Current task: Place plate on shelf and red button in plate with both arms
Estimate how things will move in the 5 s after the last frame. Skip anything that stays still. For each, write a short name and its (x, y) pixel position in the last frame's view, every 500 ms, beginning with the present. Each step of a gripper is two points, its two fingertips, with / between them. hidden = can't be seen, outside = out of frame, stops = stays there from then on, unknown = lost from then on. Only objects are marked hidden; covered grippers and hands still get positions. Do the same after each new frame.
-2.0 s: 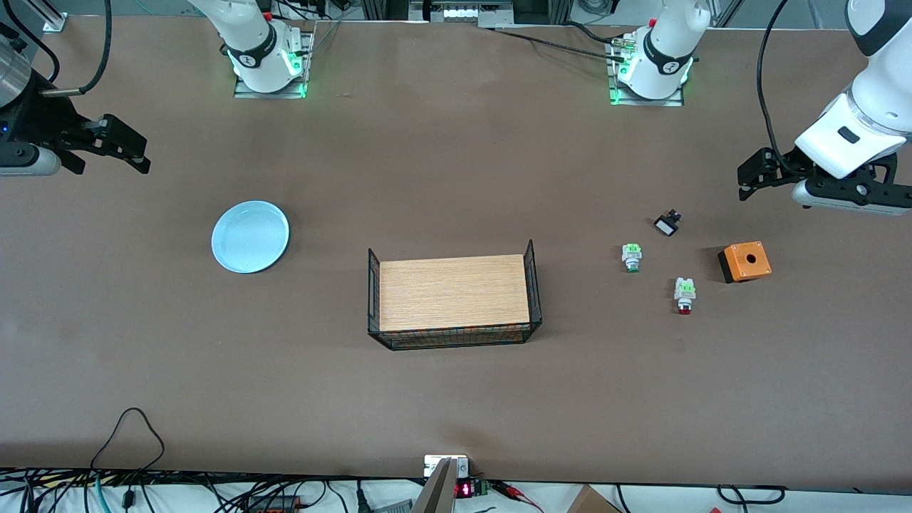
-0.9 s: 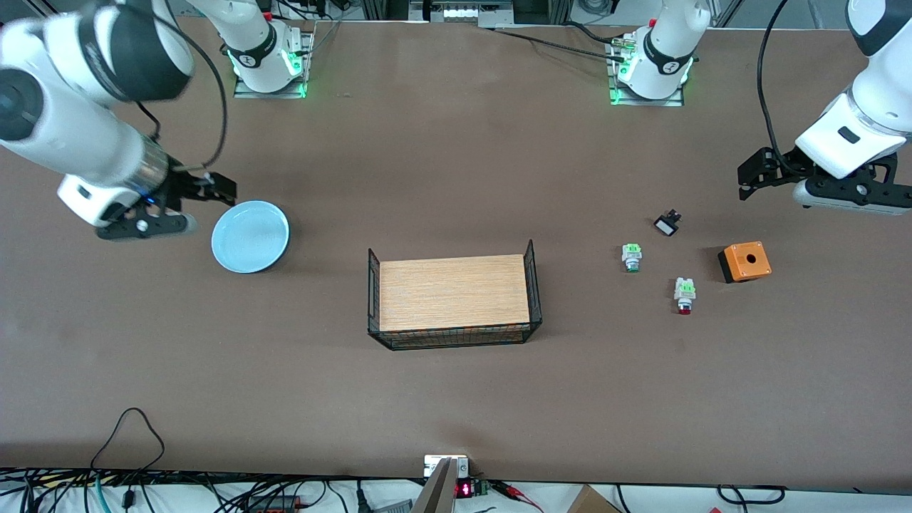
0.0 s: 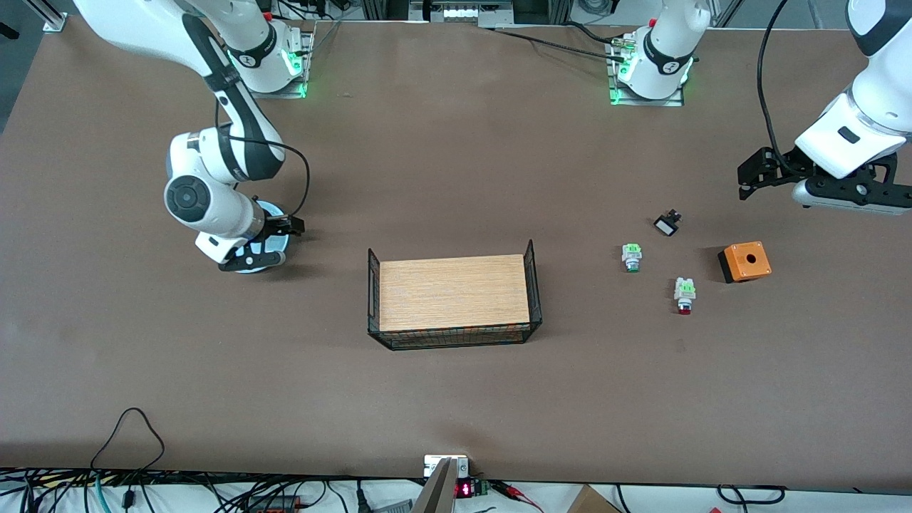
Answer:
light blue plate: (251, 237) (251, 237) (248, 245) (248, 258) (264, 262) (328, 251) (401, 238) (437, 260) (462, 276) stops
robot's left gripper: (742, 195)/(800, 203) (742, 195)/(800, 203) (742, 195)/(800, 203) (742, 195)/(800, 203) (742, 195)/(800, 203) (742, 195)/(800, 203) (742, 195)/(800, 203) (742, 195)/(800, 203) (742, 195)/(800, 203) (737, 195)/(793, 203) (706, 232)/(754, 238)
robot's right gripper: (258, 238)/(295, 233) (270, 241)/(298, 237) (285, 238)/(286, 238) (279, 244)/(280, 244) (285, 226)/(286, 226) (343, 204)/(344, 203) (416, 191)/(417, 190) (456, 221)/(456, 220) (460, 237)/(460, 236) (461, 246)/(461, 231) (422, 246)/(435, 210)

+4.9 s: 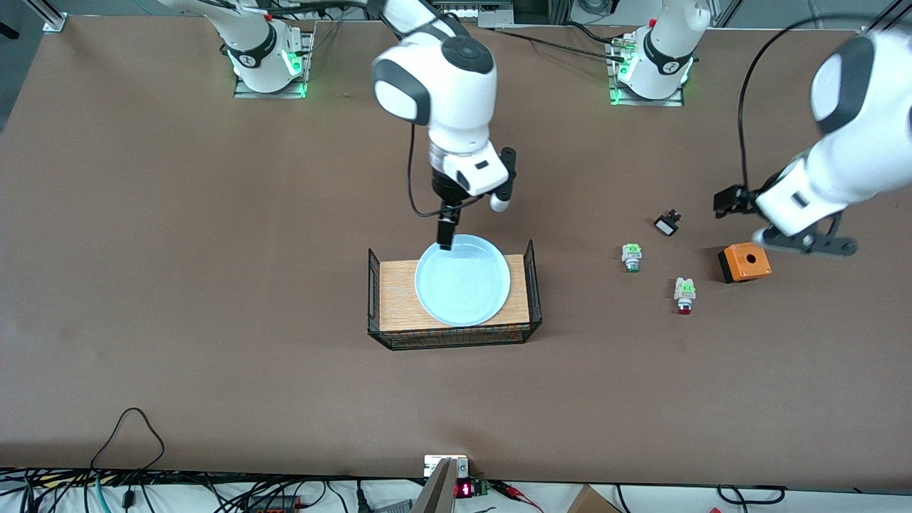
red button with white-green body: (684, 295) (684, 295) (684, 295) (684, 295) (682, 294) hidden (496, 245) (480, 264) (468, 285) stops
robot's left gripper: (717, 214)/(768, 221) (692, 280)/(733, 284) (669, 291)/(707, 295) (669, 291)/(687, 294) (677, 292)/(694, 296) (647, 255)/(667, 263) (512, 222)/(533, 230) (456, 253)/(476, 261) (461, 275)/(480, 281) (452, 273)/(486, 284) (478, 220)/(526, 234)
robot's right gripper: (444, 248)/(452, 216) (335, 247)/(366, 209) (192, 257)/(247, 226) (116, 223)/(175, 214) (92, 178)/(146, 180) (98, 157)/(151, 163) (105, 153)/(156, 155) (106, 152)/(161, 152) (107, 150)/(162, 148) (106, 151)/(162, 149) (101, 156)/(157, 154)

